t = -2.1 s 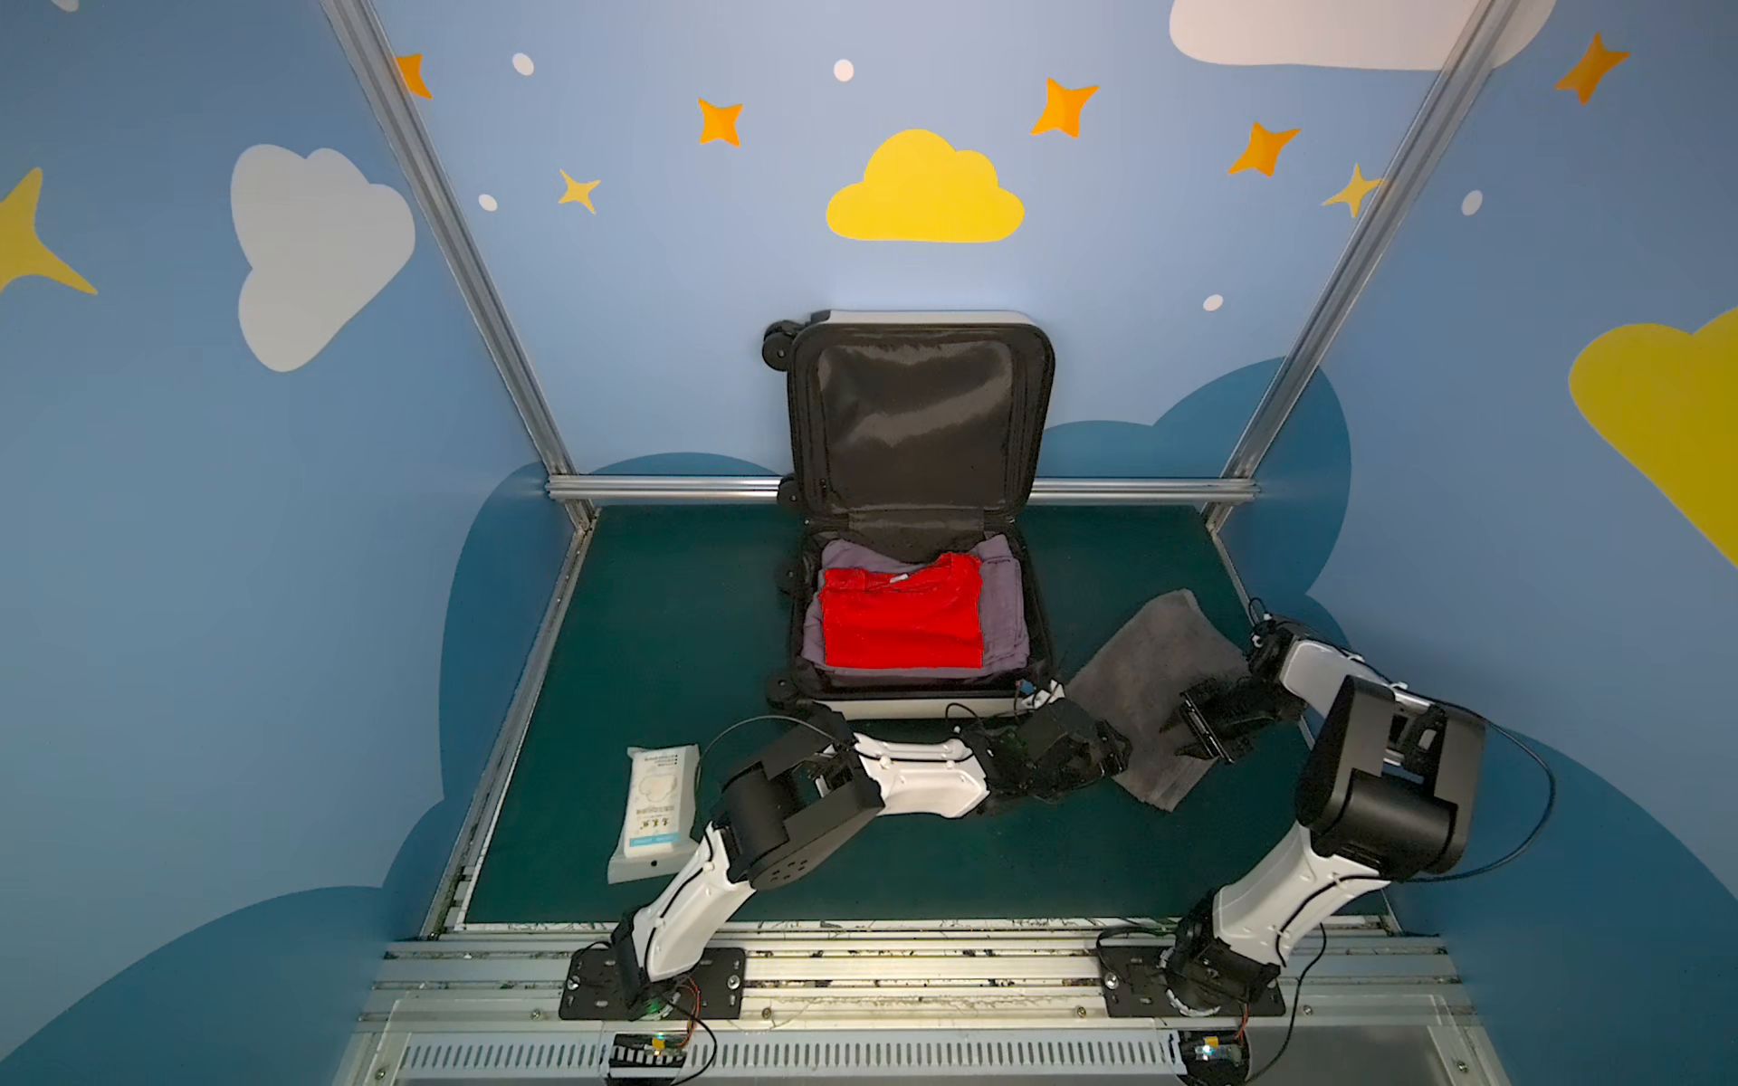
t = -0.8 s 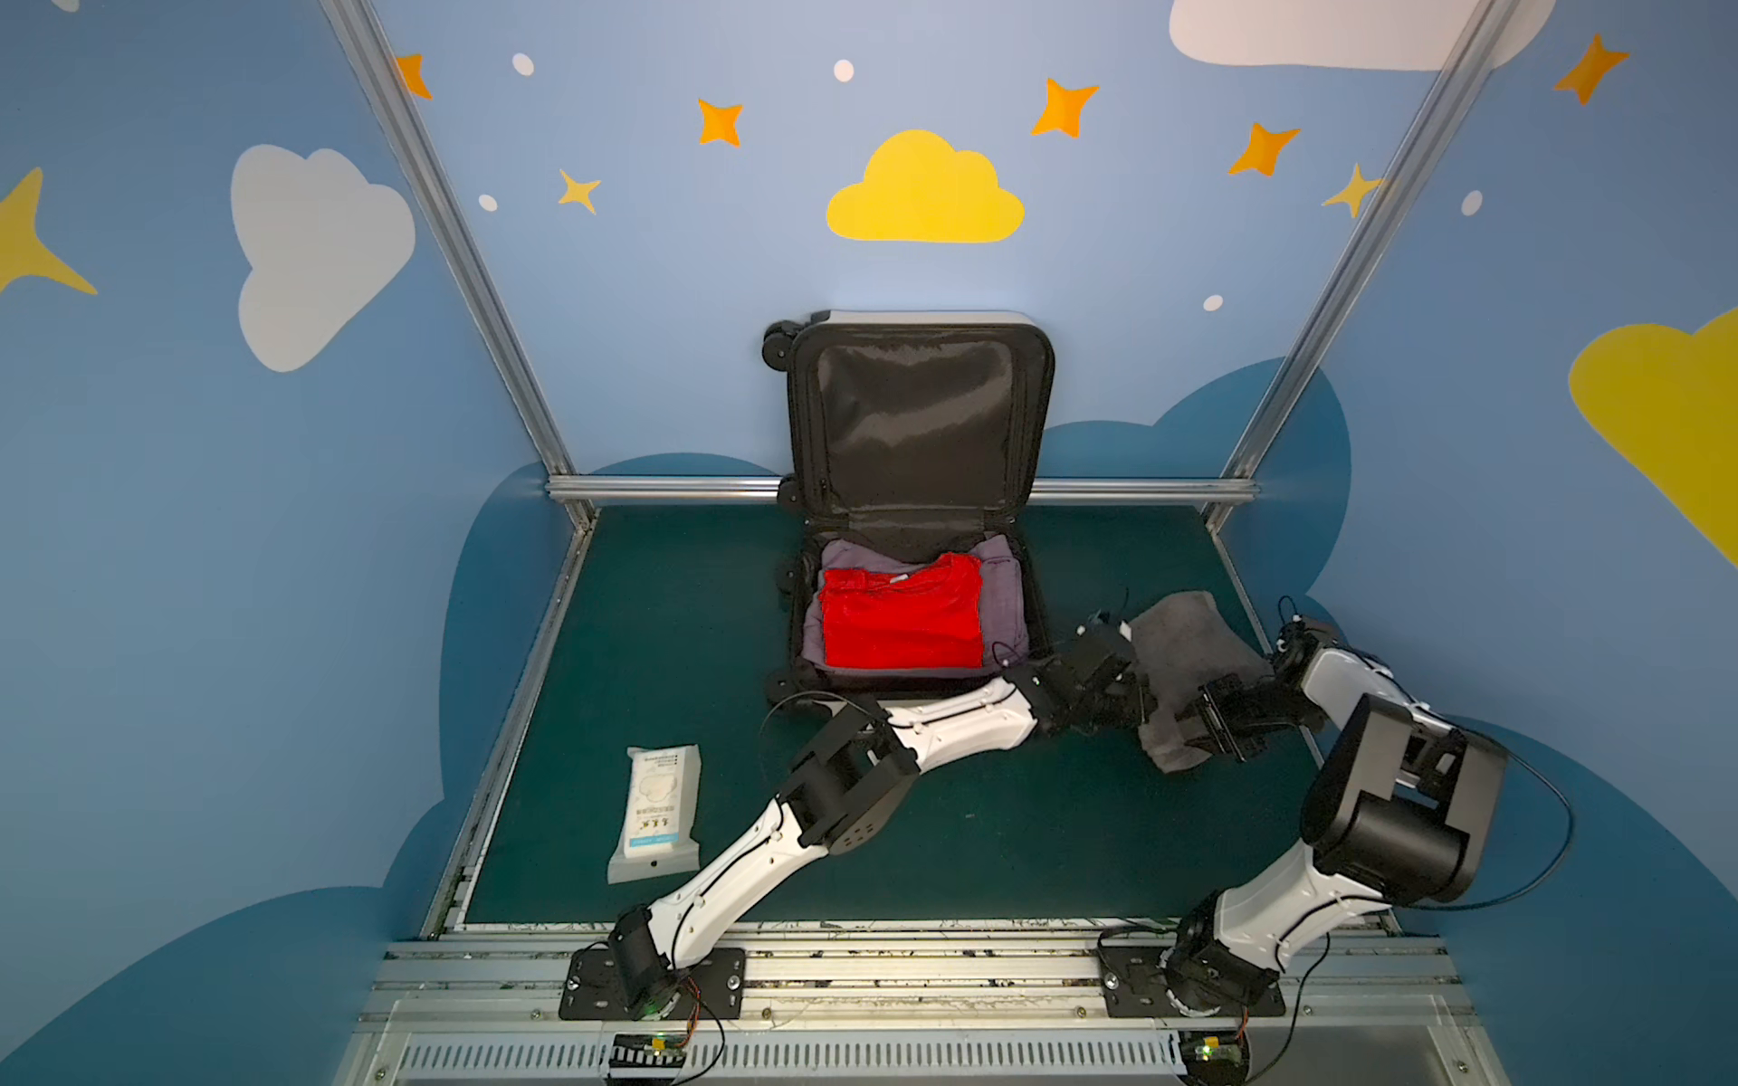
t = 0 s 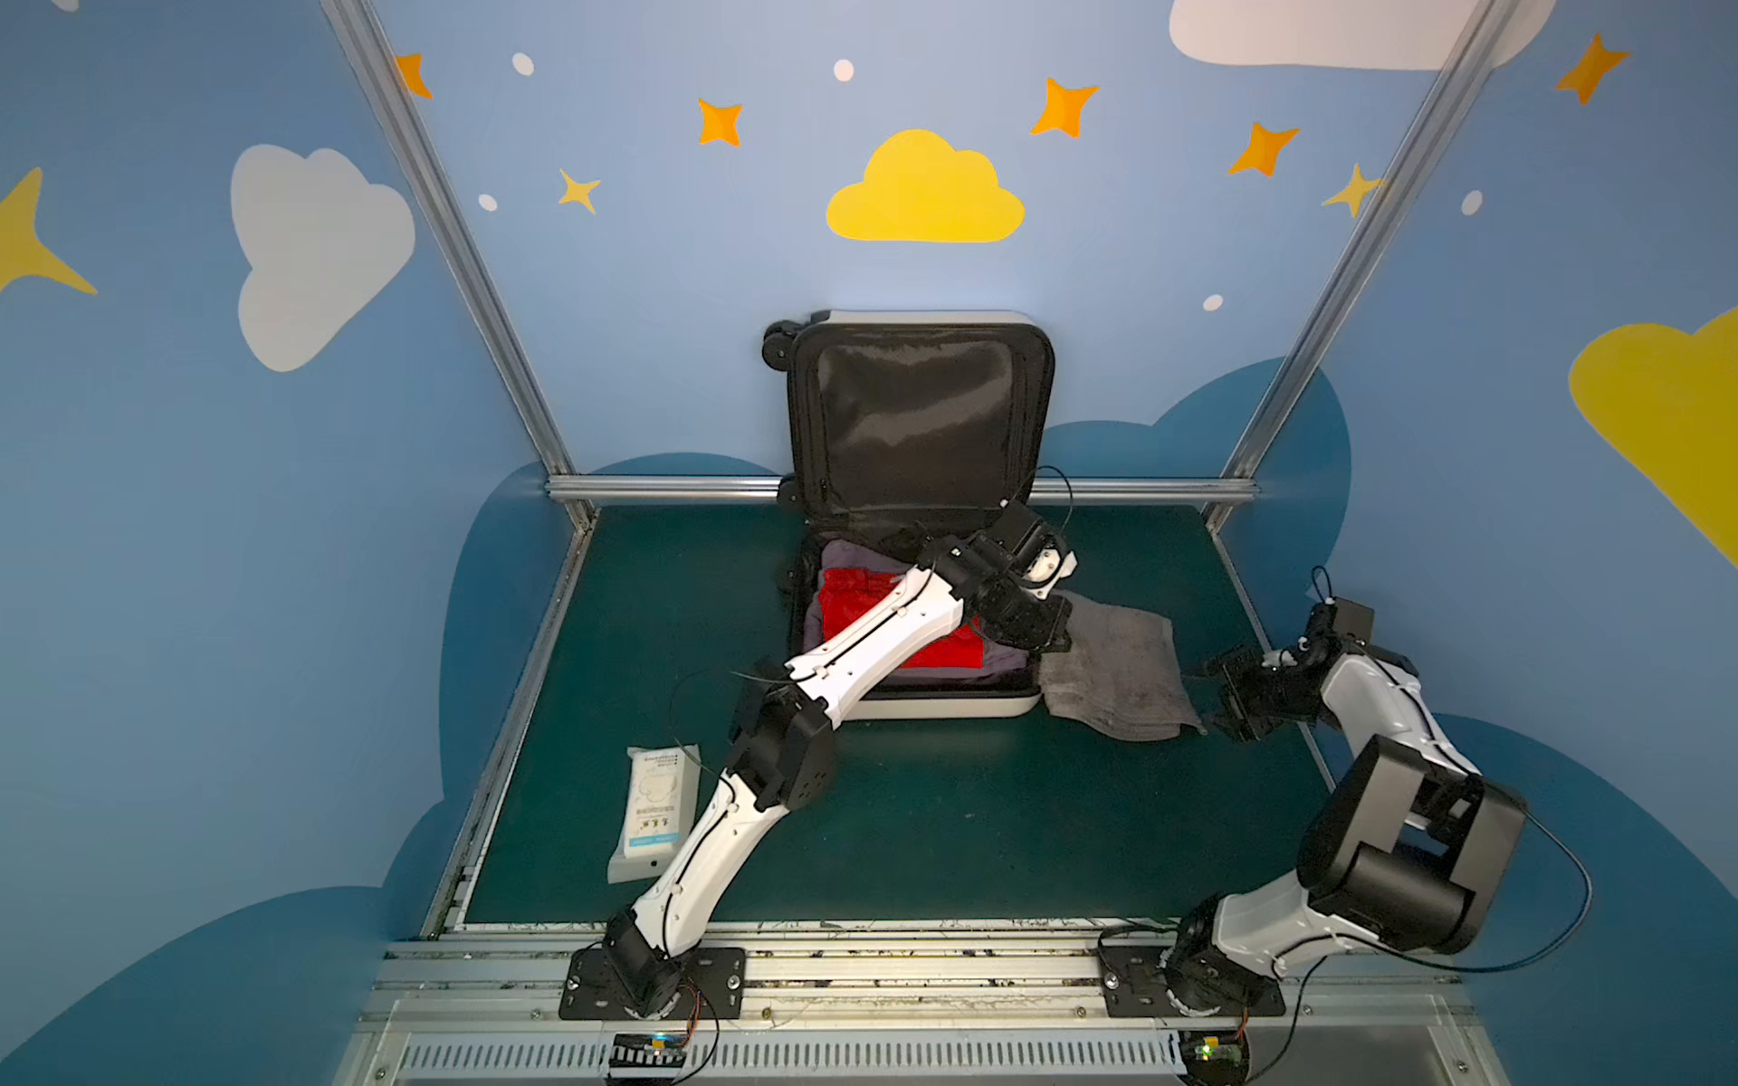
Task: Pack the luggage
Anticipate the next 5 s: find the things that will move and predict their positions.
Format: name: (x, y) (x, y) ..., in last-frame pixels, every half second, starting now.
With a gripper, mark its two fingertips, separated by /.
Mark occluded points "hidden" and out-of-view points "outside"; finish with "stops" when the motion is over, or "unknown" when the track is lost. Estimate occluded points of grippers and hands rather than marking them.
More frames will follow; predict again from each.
gray folded towel: (1116, 671) (1108, 668) (1100, 662) (1083, 633) (999, 607) (930, 593) (924, 619) stops
left gripper: (1070, 638)/(1065, 646) (1065, 643)/(1059, 652) (1062, 643)/(1056, 652) (1043, 603)/(1037, 611) (939, 583)/(933, 591) (857, 573)/(851, 581) (858, 581)/(853, 593) (855, 549)/(852, 570) (874, 573)/(869, 591) (893, 579)/(888, 595) (908, 593)/(902, 606)
right gripper: (1206, 671)/(1217, 722) (1179, 690)/(1203, 741) (1149, 684)/(1176, 717) (1151, 649)/(1160, 660) (1076, 616)/(1084, 625) (1012, 598)/(1021, 607) (1007, 620)/(1021, 636) (1016, 603)/(1040, 628) (979, 633)/(1001, 652) (983, 598)/(1005, 620) (998, 538)/(1019, 561)

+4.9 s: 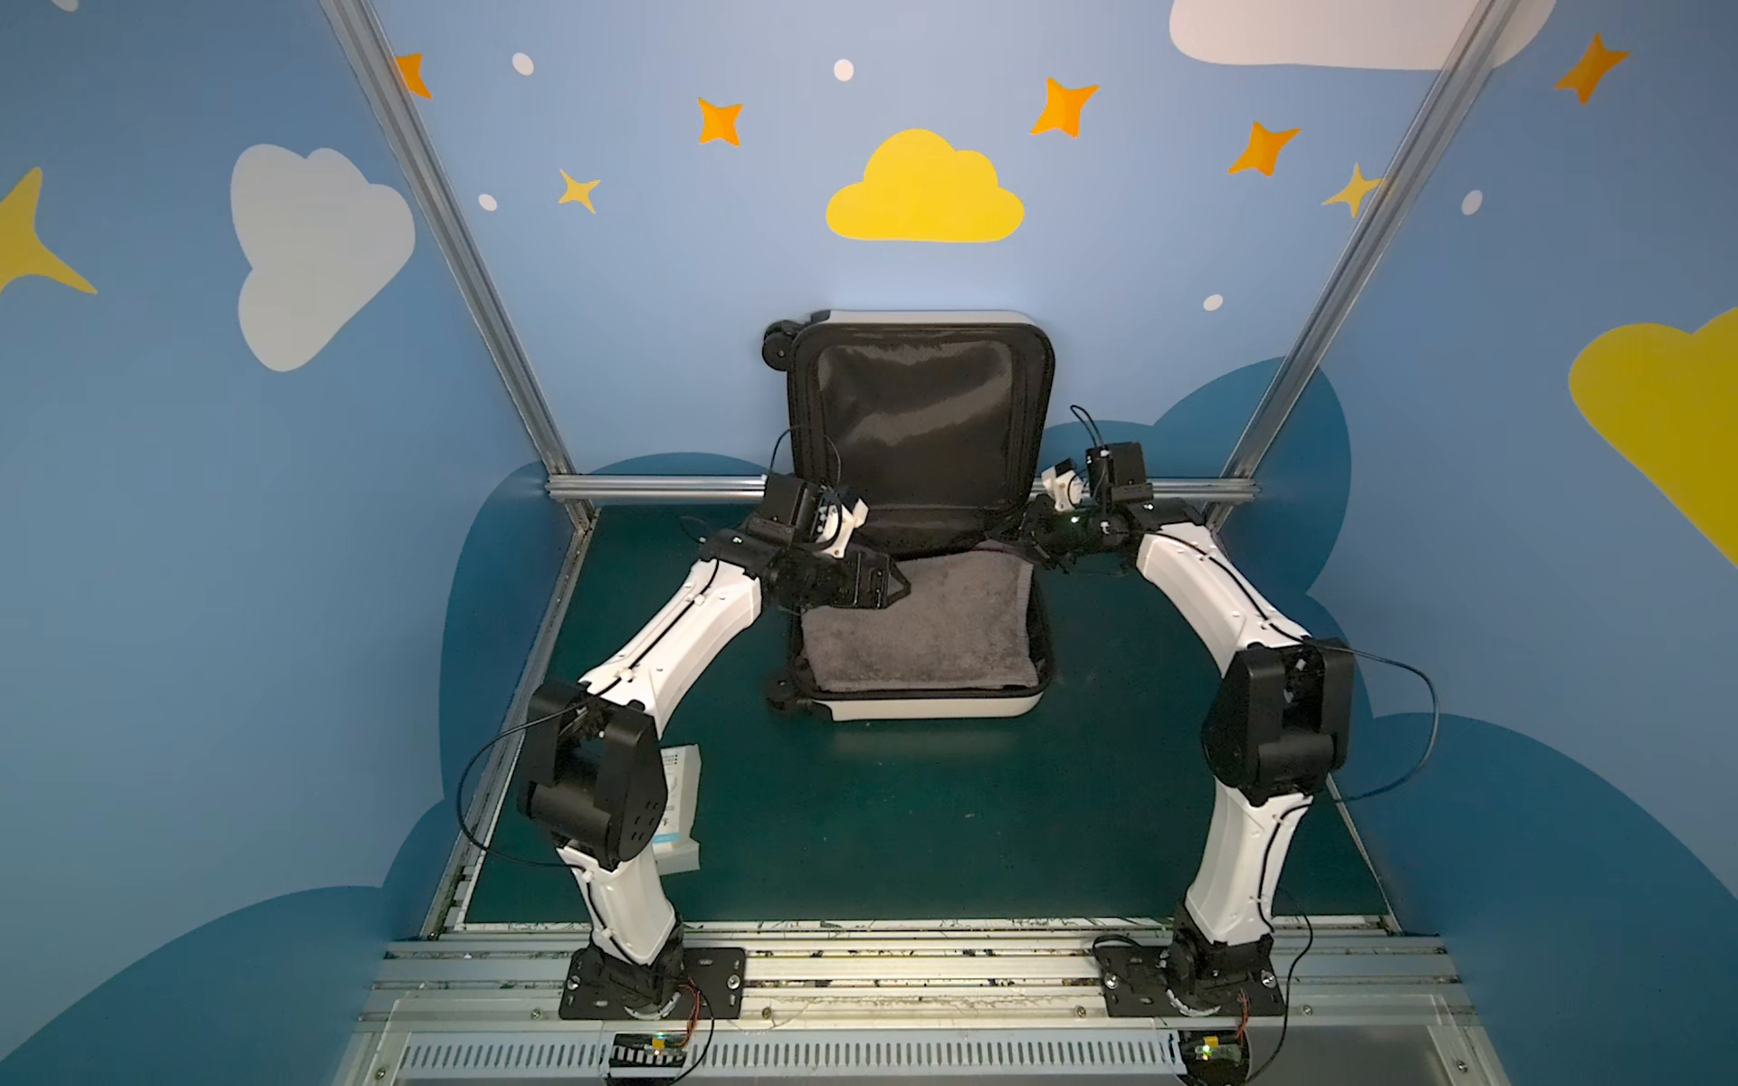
white plastic packet: (655, 812) (655, 812) (655, 812) (655, 812) (655, 812) (655, 812) (655, 812) (670, 810) (717, 796) (744, 787) (743, 787)
left gripper: (910, 581)/(904, 595) (902, 627)/(896, 638) (883, 603)/(877, 614) (883, 571)/(874, 591) (822, 563)/(822, 591) (728, 609)/(745, 641) (682, 677)/(705, 710) (663, 716)/(690, 749) (696, 694)/(723, 722) (709, 653)/(735, 677) (703, 623)/(726, 646)
right gripper: (1005, 532)/(1026, 557) (980, 554)/(999, 573) (1010, 535)/(1032, 559) (987, 600)/(1013, 621) (977, 614)/(1008, 635) (974, 600)/(1009, 623) (957, 626)/(992, 645) (940, 646)/(975, 663) (899, 691)/(935, 704) (854, 759)/(887, 767) (816, 811)/(845, 816)

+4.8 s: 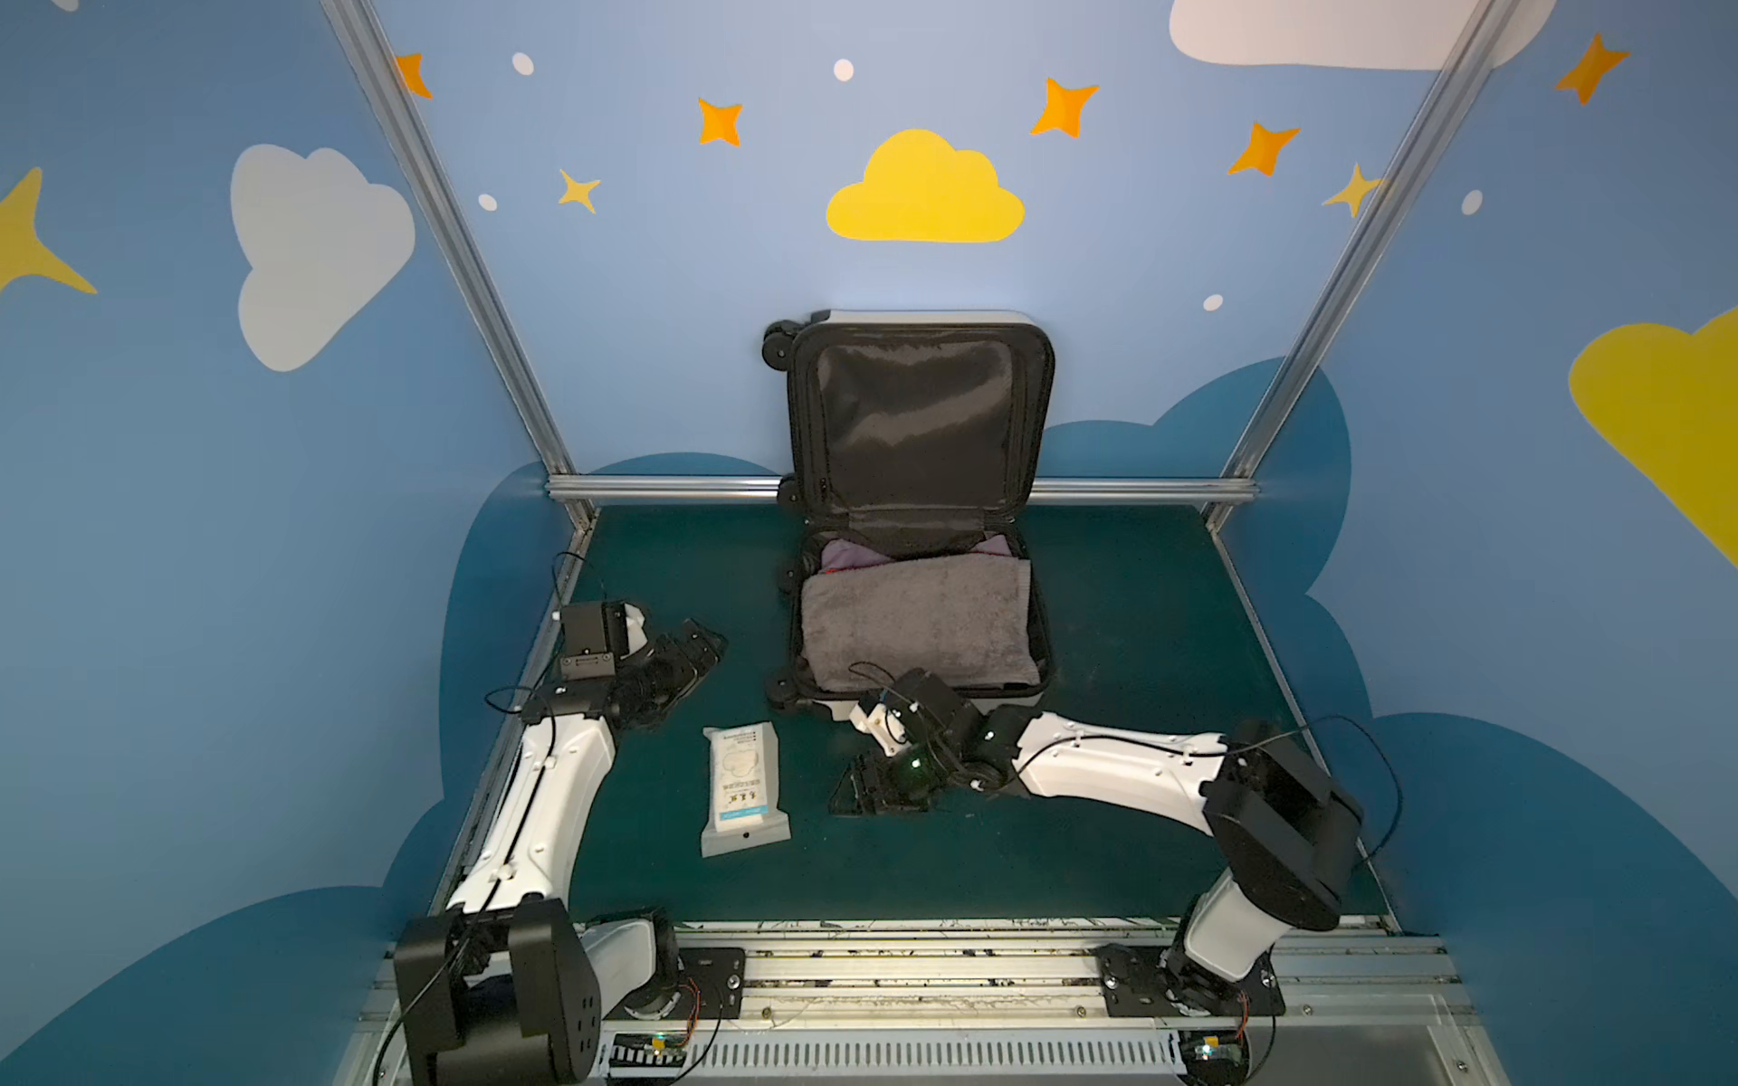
white plastic packet: (744, 787) (743, 787) (741, 787) (743, 787) (746, 787) (747, 787) (748, 786) (759, 756) (774, 708) (789, 660) (874, 608)
left gripper: (701, 624)/(725, 646) (705, 622)/(728, 645) (709, 620)/(730, 645) (707, 659)/(730, 683) (704, 684)/(729, 705) (705, 694)/(728, 715) (708, 708)/(723, 723) (717, 687)/(728, 698) (732, 639)/(742, 649) (746, 590)/(757, 601) (833, 552)/(842, 563)
right gripper: (831, 804)/(861, 809) (799, 819)/(827, 825) (769, 834)/(795, 839) (777, 829)/(797, 837) (783, 828)/(798, 836) (785, 828)/(797, 836) (785, 828)/(794, 835) (795, 799)/(803, 805) (811, 750)/(819, 757) (827, 701)/(835, 709) (910, 653)/(918, 661)

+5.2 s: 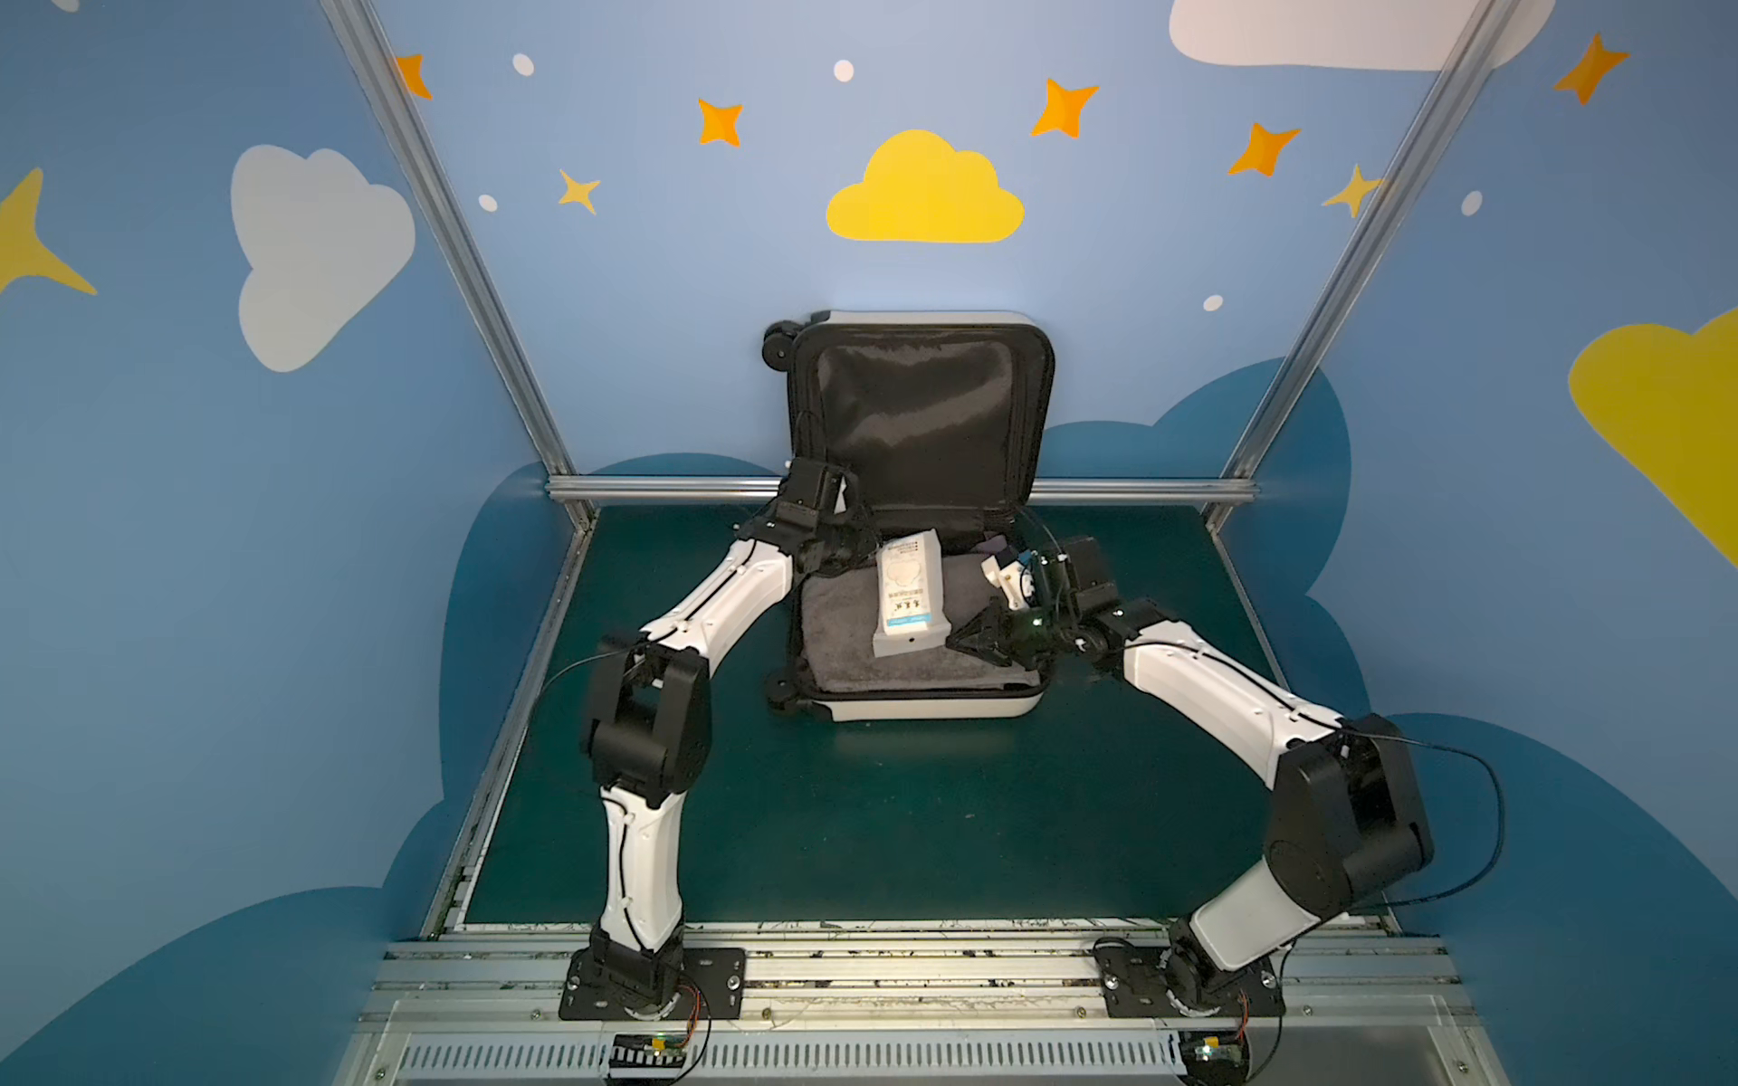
left gripper: (872, 538)/(880, 548) (885, 535)/(883, 557) (849, 510)/(854, 539) (812, 486)/(826, 521) (800, 485)/(813, 520) (792, 468)/(805, 503) (779, 436)/(797, 469) (779, 416)/(796, 449) (781, 400)/(796, 433) (788, 379)/(798, 415) (790, 376)/(798, 413)
right gripper: (945, 638)/(953, 646) (967, 652)/(994, 665) (931, 611)/(960, 626) (896, 570)/(926, 586) (891, 580)/(921, 599) (915, 546)/(947, 565) (1031, 457)/(1060, 487) (1063, 420)/(1088, 455) (1068, 399)/(1091, 436) (1078, 384)/(1100, 425) (1106, 374)/(1126, 420)

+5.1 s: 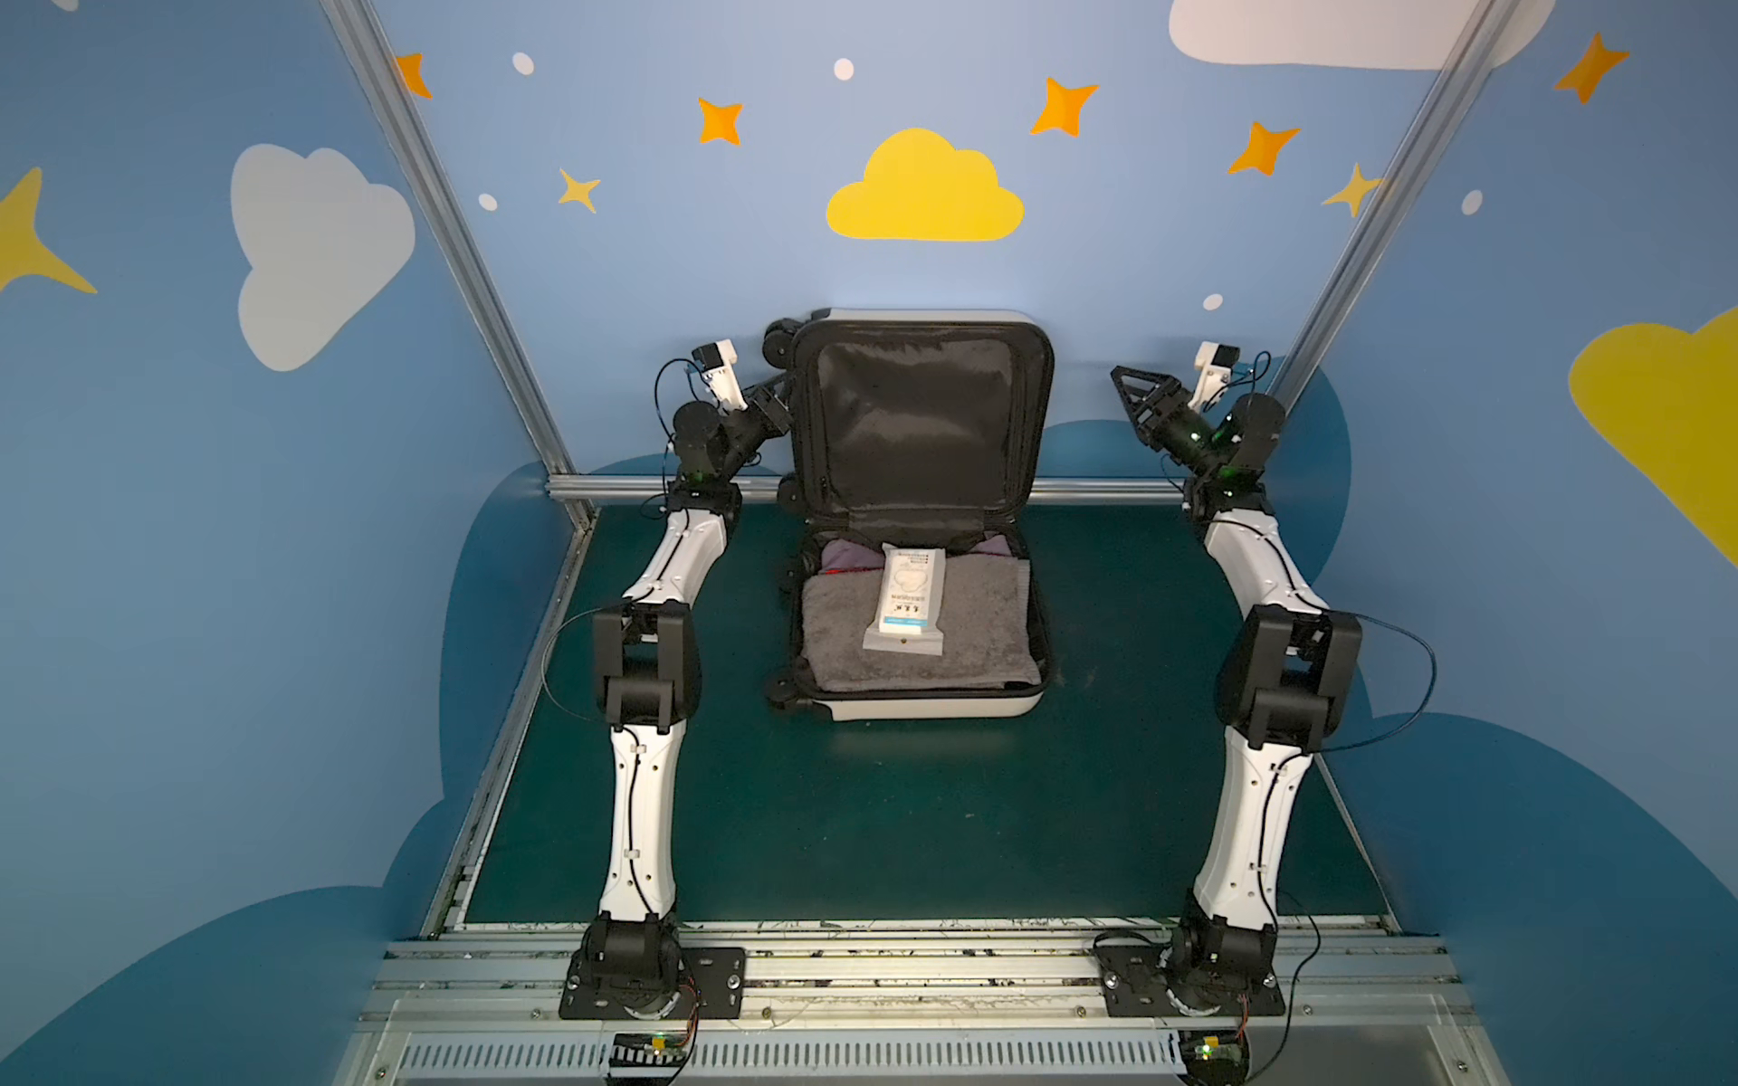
left gripper: (790, 375)/(798, 413) (793, 375)/(799, 416) (796, 378)/(801, 422) (806, 385)/(808, 433) (829, 409)/(820, 454) (835, 418)/(822, 461) (821, 409)/(809, 453) (805, 407)/(799, 454) (792, 408)/(789, 457) stops
right gripper: (1113, 372)/(1132, 418) (1111, 379)/(1130, 426) (1110, 368)/(1129, 417) (1104, 391)/(1123, 432) (1084, 391)/(1105, 432) (1061, 391)/(1082, 429) (1049, 392)/(1068, 427) (1031, 367)/(1048, 407) (1035, 375)/(1048, 414) (1040, 389)/(1052, 424) (1049, 365)/(1058, 407)

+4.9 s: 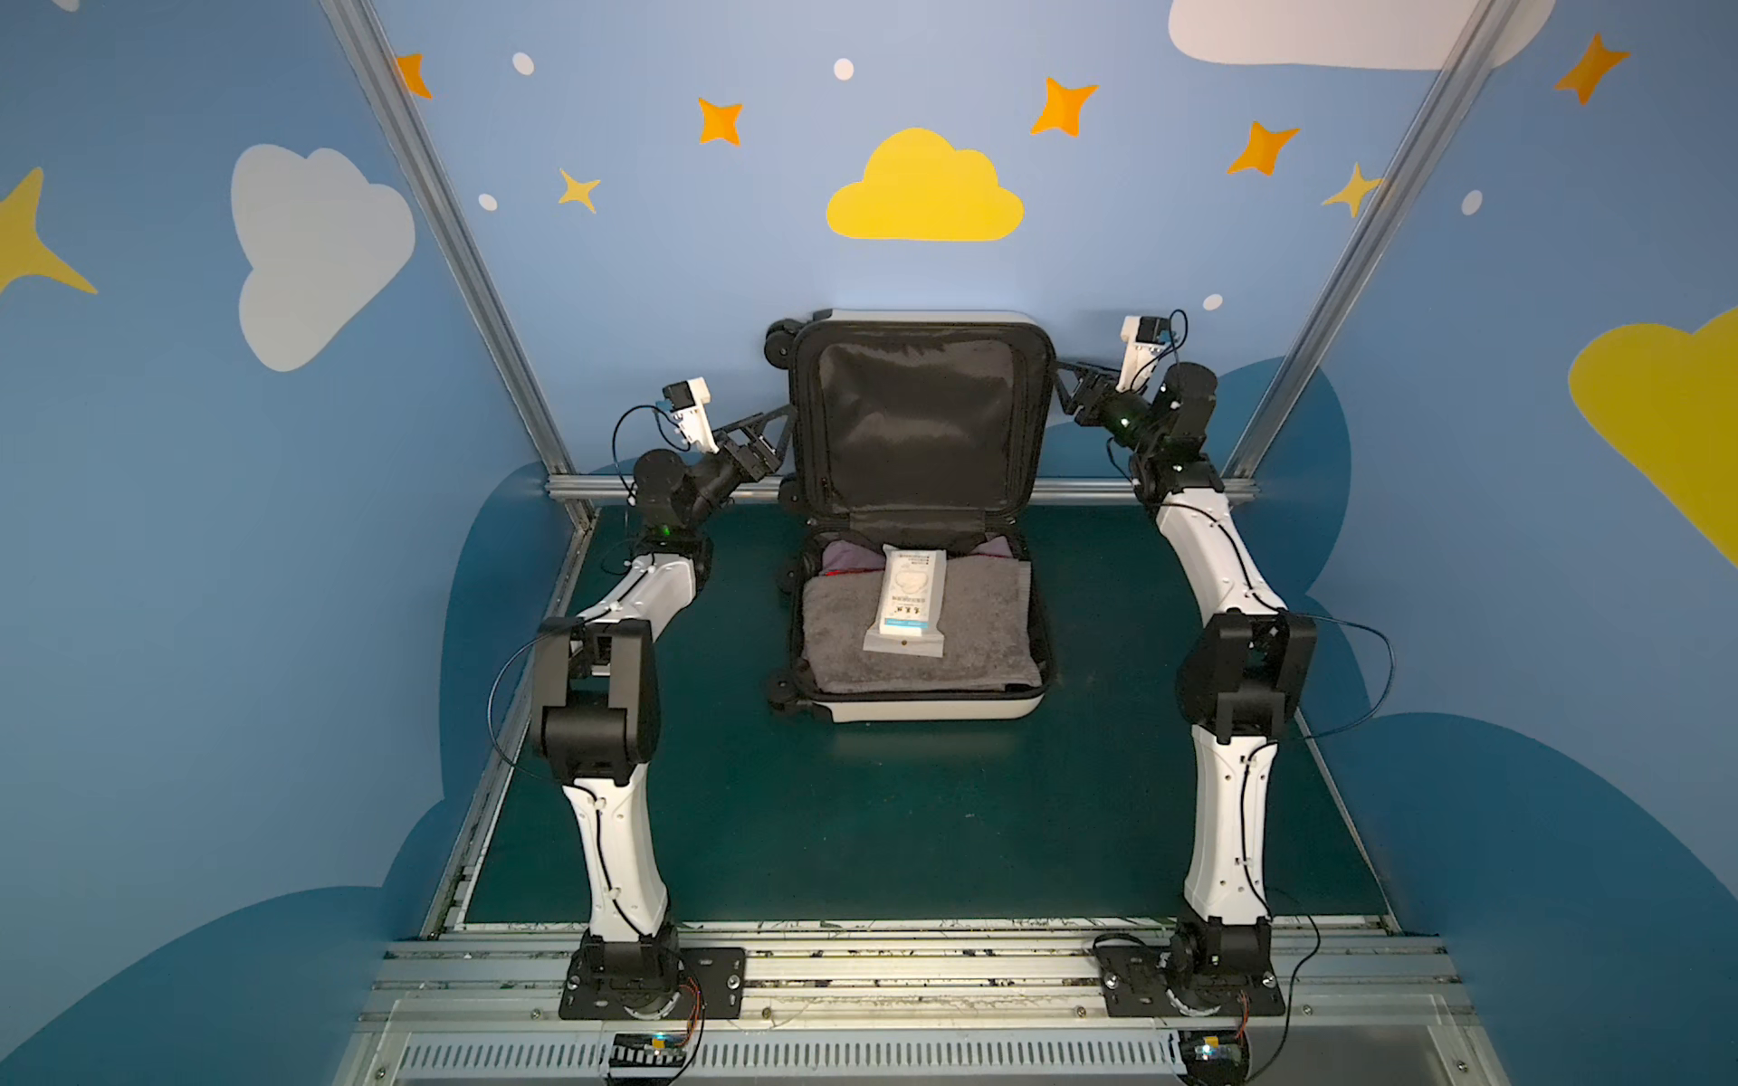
left gripper: (790, 407)/(785, 456) (790, 407)/(785, 456) (782, 396)/(775, 444) (773, 384)/(765, 431) (768, 377)/(761, 422) (780, 389)/(776, 428) (787, 404)/(786, 437) (787, 418)/(787, 448) (785, 425)/(785, 456) (783, 440)/(783, 472) (784, 453)/(784, 486)
right gripper: (1054, 361)/(1062, 405) (1035, 375)/(1048, 413) (1039, 380)/(1049, 417) (1044, 386)/(1050, 420) (1048, 391)/(1051, 424) (1046, 393)/(1051, 425) (1046, 396)/(1051, 428) (1046, 402)/(1052, 434) (1048, 409)/(1054, 442) (1048, 421)/(1054, 456) (1052, 443)/(1058, 476)

